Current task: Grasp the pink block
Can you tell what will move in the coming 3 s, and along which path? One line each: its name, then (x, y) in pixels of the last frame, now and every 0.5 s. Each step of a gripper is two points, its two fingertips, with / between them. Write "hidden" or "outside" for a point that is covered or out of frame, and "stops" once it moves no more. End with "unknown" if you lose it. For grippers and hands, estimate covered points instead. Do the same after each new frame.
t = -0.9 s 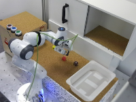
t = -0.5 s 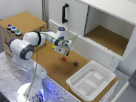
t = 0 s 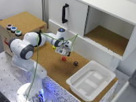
gripper: (68, 52)/(61, 50) (68, 56)/(61, 53) (69, 57)/(62, 54) (67, 57)/(64, 56) (67, 57)/(65, 56) (67, 56)/(64, 55) (66, 55)/(64, 54)

